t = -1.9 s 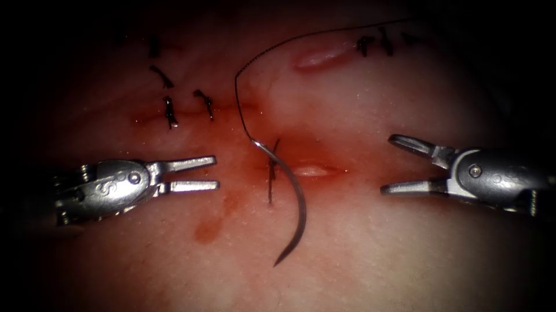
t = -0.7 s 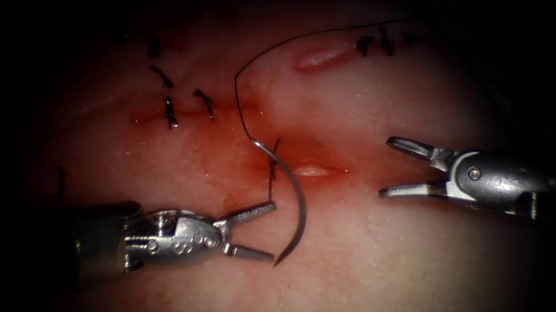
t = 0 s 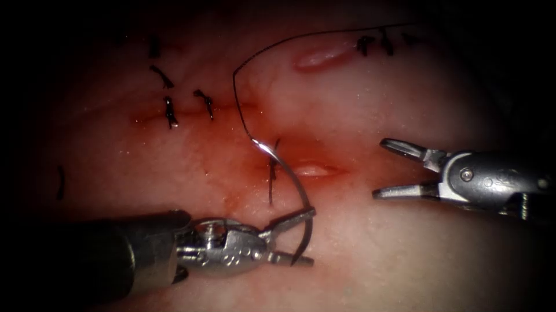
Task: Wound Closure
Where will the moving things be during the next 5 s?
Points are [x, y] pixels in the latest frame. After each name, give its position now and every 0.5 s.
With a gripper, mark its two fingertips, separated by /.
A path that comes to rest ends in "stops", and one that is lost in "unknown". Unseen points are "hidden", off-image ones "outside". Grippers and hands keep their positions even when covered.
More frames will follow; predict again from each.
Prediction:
curved suture needle: [298, 196] [293, 182] [284, 185] [275, 187] [271, 188] [272, 185] [275, 185] [290, 173] [343, 99] [339, 95] [325, 90]
black suture thread: [289, 42] [300, 45] [291, 33] [283, 20] [269, 23] [247, 47] [249, 46] [231, 47] hidden [320, 26] [311, 23]
left gripper: [315, 211]/[313, 262] [321, 224]/[321, 240] [314, 231]/[312, 246] [307, 238]/[302, 252] [303, 241]/[296, 254] [303, 237]/[295, 251] [305, 239]/[297, 253] [298, 207]/[278, 270] [311, 181]/[305, 218] [312, 173]/[312, 183] [313, 193]/[313, 198]
right gripper: [381, 143]/[373, 194] [378, 144]/[369, 196] [344, 140]/[335, 184] [311, 137]/[300, 173] [283, 136]/[270, 168] [263, 140]/[247, 172] [255, 150]/[242, 179] [263, 146]/[256, 161] [311, 59]/[310, 73] [304, 58]/[307, 74] [293, 54]/[296, 69]

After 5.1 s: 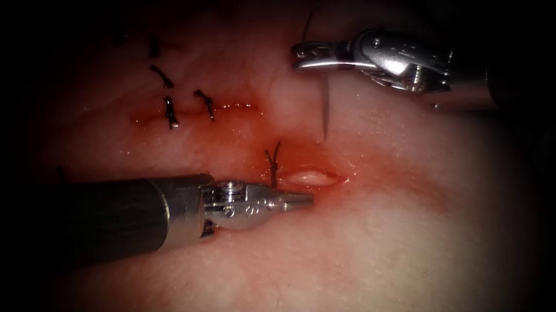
curved suture needle: [322, 88] [312, 89] [317, 98] [314, 107] [321, 146] [313, 127] [315, 117] [313, 107] [311, 104] stops
black suture thread: [308, 22] [294, 22] [307, 27] [308, 35] [374, 62] [351, 46] [320, 30] [311, 26] [306, 21] [302, 20] [298, 18]
left gripper: [313, 198]/[313, 203] [311, 198]/[311, 204] [309, 200]/[309, 205] [308, 200]/[308, 205] [301, 198]/[301, 205] [308, 201]/[308, 207] [308, 205]/[308, 211] [305, 205]/[305, 211] stops
right gripper: [292, 51]/[294, 67] [281, 49]/[282, 65] [287, 61]/[287, 78] [284, 74]/[285, 90] [294, 128]/[294, 146] [291, 101]/[290, 115] [294, 94]/[292, 104] [293, 87]/[291, 95] [291, 85]/[289, 91] [289, 84]/[287, 89] [287, 84]/[285, 88]

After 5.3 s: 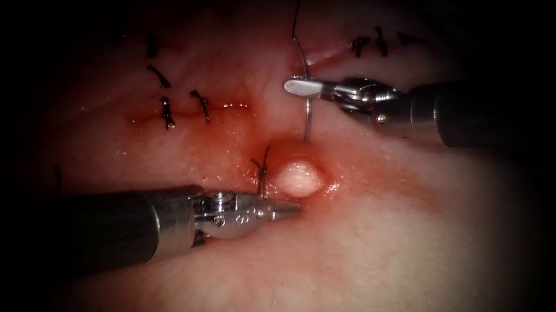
curved suture needle: [307, 101] [302, 106] [290, 135] [296, 149] [301, 153] [304, 152] [303, 156] [299, 163] [299, 171] [300, 179] [302, 181]
black suture thread: [296, 17] [286, 19] [268, 32] [284, 36] [302, 35] [311, 33] [329, 32] [358, 29] [363, 39] [368, 48] [370, 51]
left gripper: [301, 206]/[301, 212] [298, 208]/[298, 214] [293, 205]/[293, 213] [290, 205]/[290, 213] [289, 205]/[289, 213] [289, 205]/[289, 213] [289, 205]/[289, 213] [288, 204]/[288, 212] [280, 206]/[280, 215] [273, 209]/[273, 219] [285, 204]/[280, 223]
right gripper: [286, 83]/[284, 87] [280, 87]/[278, 90] [268, 120]/[266, 115] [260, 116]/[261, 124] [268, 107]/[263, 131] [288, 93]/[275, 125] [292, 93]/[280, 116] [283, 103]/[279, 110] [314, 104]/[314, 123] [345, 105]/[348, 136] [347, 113]/[352, 149]

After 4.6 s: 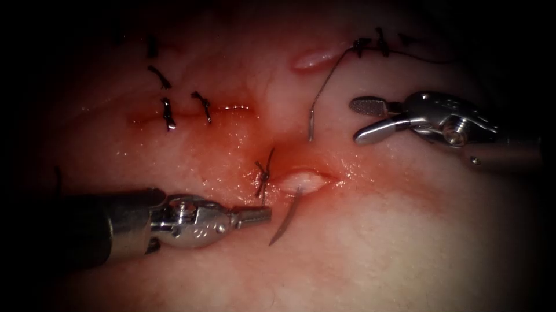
curved suture needle: [300, 180] [303, 181] [306, 182] [308, 182] [306, 199] [306, 199] [307, 179] [315, 145] [323, 148] [326, 157] [329, 165]
black suture thread: [369, 50] [370, 51] [371, 52] [372, 62] [371, 78] [364, 84] [352, 83] [337, 94] stops
left gripper: [271, 210]/[271, 219] [289, 202]/[282, 224] [307, 195]/[294, 228] [314, 208]/[308, 228] [313, 228]/[310, 244] [312, 230]/[309, 249] [313, 217]/[311, 239] [331, 184]/[330, 203] [344, 188]/[344, 205] [348, 196]/[347, 212] [349, 204]/[348, 218]
right gripper: [351, 105]/[355, 139] [346, 115]/[351, 151] [341, 125]/[347, 164] [339, 127]/[344, 167] [337, 129]/[342, 169] [341, 137]/[345, 174] [349, 148]/[351, 180] [357, 143]/[360, 161] [342, 139]/[344, 150] [327, 141]/[327, 151] [314, 146]/[312, 154]

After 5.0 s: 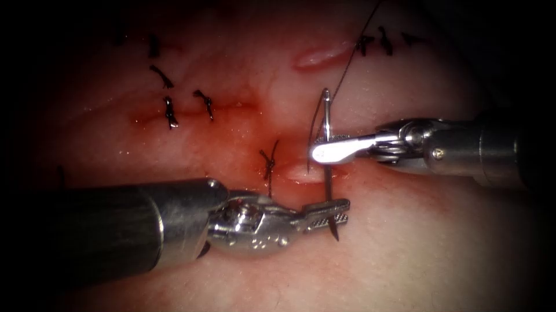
curved suture needle: [329, 165] [336, 164] [343, 147] [344, 136] [339, 139] [331, 127] [324, 123] [321, 126] [323, 131] [323, 136] [320, 137]
black suture thread: [334, 97] [334, 95] [332, 88] [328, 86] [323, 90] [318, 90] [316, 91] [316, 92] stops
left gripper: [349, 204]/[348, 218] [326, 185]/[325, 237] [306, 177]/[305, 218] [306, 181]/[304, 187] [309, 177]/[307, 180] [307, 179]/[305, 182] [308, 180]/[304, 185] [310, 176]/[305, 187] [310, 166]/[306, 187] [309, 165]/[306, 194] [305, 202]/[304, 224]
right gripper: [314, 146]/[312, 154] [317, 136]/[315, 142] [325, 110]/[323, 116] [328, 93]/[326, 101] [327, 93]/[324, 104] [323, 80]/[319, 92] [319, 75]/[315, 88] [319, 79]/[314, 93] [324, 84]/[317, 98] [326, 89]/[318, 104] [318, 93]/[311, 107]

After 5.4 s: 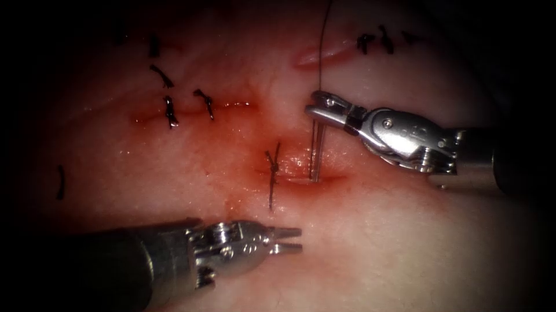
curved suture needle: [318, 139] [315, 137] [316, 136] [316, 137] [314, 141] [314, 146] [317, 147] [313, 154] [312, 162] [307, 170] [309, 172]
black suture thread: [318, 95] [318, 98] [318, 101] [317, 101] [315, 103] [313, 106] [313, 107] [311, 112] [311, 116] [305, 120] [305, 121]
left gripper: [301, 231]/[302, 248] [311, 235]/[311, 250] [315, 233]/[316, 248] [313, 236]/[313, 249] [306, 241]/[306, 252] [300, 245]/[300, 255] [302, 246]/[302, 256] [298, 251]/[298, 260] [295, 255]/[294, 262] stops
right gripper: [312, 95]/[306, 109] [304, 94]/[298, 106] [303, 95]/[296, 106] [302, 97]/[296, 107] [299, 103]/[294, 113] [299, 110]/[294, 120] [303, 115]/[299, 125] [298, 126]/[294, 134] [297, 140]/[293, 145] [290, 149]/[287, 153] [292, 153]/[289, 156]

